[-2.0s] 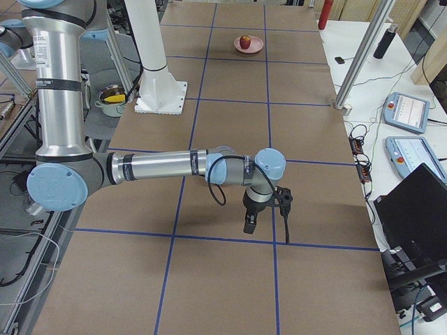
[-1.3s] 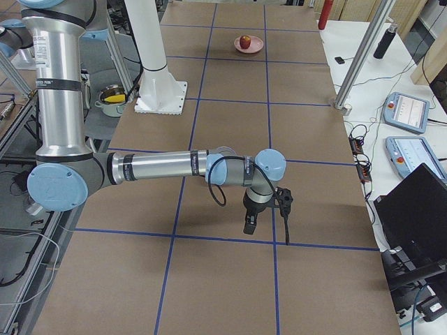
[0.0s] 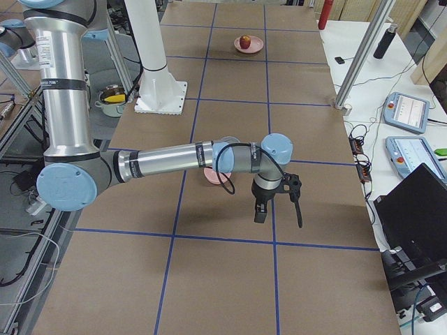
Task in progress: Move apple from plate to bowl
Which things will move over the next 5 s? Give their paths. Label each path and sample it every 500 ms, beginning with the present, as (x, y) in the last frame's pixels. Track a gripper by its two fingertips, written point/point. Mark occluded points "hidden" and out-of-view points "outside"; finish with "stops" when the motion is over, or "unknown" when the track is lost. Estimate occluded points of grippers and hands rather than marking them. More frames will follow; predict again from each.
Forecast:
small pink bowl: (217, 174) (217, 174) (217, 174) (217, 174) hidden hidden hidden hidden hidden hidden (269, 108)
robot's left gripper: outside outside outside outside outside outside outside/(259, 1) (257, 11)/(258, 17) (253, 23)/(255, 30) (250, 30)/(251, 37) (248, 33)/(249, 40)
robot's right gripper: (257, 199)/(256, 221) (263, 179)/(266, 200) (244, 159)/(250, 179) (226, 163)/(230, 181) (220, 170)/(224, 188) (220, 178)/(221, 182) (227, 168)/(227, 169) (245, 147)/(245, 148) (258, 129)/(258, 129) (262, 121)/(262, 122) (264, 117)/(264, 118)

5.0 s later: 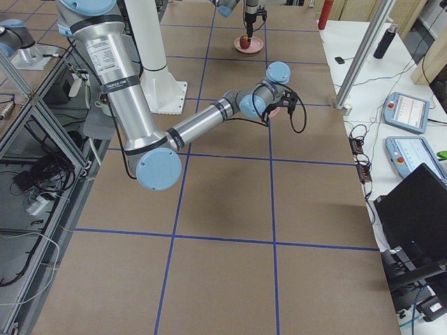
red apple: (245, 42) (245, 42) (245, 41) (245, 39) (247, 36) (250, 36) (252, 36) (254, 43) (256, 56) (258, 69) (259, 79)
small pink bowl: (269, 108) (271, 105) (271, 102) (268, 100) (266, 96) (264, 95) (261, 96) stops
robot's left gripper: (248, 33)/(249, 40) (246, 35)/(246, 43) (245, 37)/(245, 44) (245, 35)/(245, 41) (247, 31)/(247, 37) (250, 30)/(252, 37) (252, 30)/(254, 37) (254, 37)/(257, 43) (256, 51)/(260, 58) (260, 64)/(264, 71) (257, 76)/(260, 84)
robot's right gripper: (264, 117)/(264, 118) (267, 114)/(267, 115) (267, 110)/(267, 111) (264, 109)/(264, 110) (263, 105)/(263, 105) (263, 101)/(263, 101) (259, 102)/(259, 102) (264, 92)/(264, 102) (278, 99)/(276, 113) (286, 125)/(285, 141) (288, 141)/(289, 157)

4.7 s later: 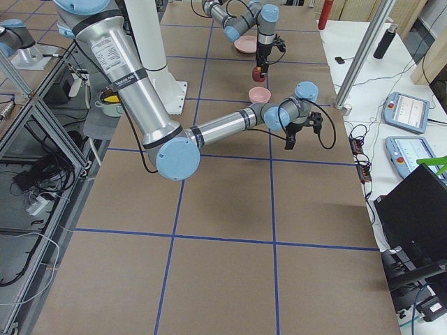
red apple: (258, 74) (259, 82) (259, 90) (259, 93) stops
robot's left gripper: (258, 70)/(262, 77) (258, 81)/(261, 89) (259, 86)/(262, 94) (260, 86)/(264, 96) (266, 72)/(269, 82) (269, 43)/(270, 52) (274, 12)/(273, 19) outside/(271, 2) outside outside outside
robot's right gripper: (287, 132)/(287, 148) (287, 146)/(289, 163) (285, 152)/(288, 169) (285, 154)/(289, 171) (289, 159)/(292, 177) (282, 181)/(286, 201) (272, 208)/(274, 231) (265, 214)/(264, 238) (257, 204)/(255, 228) stops

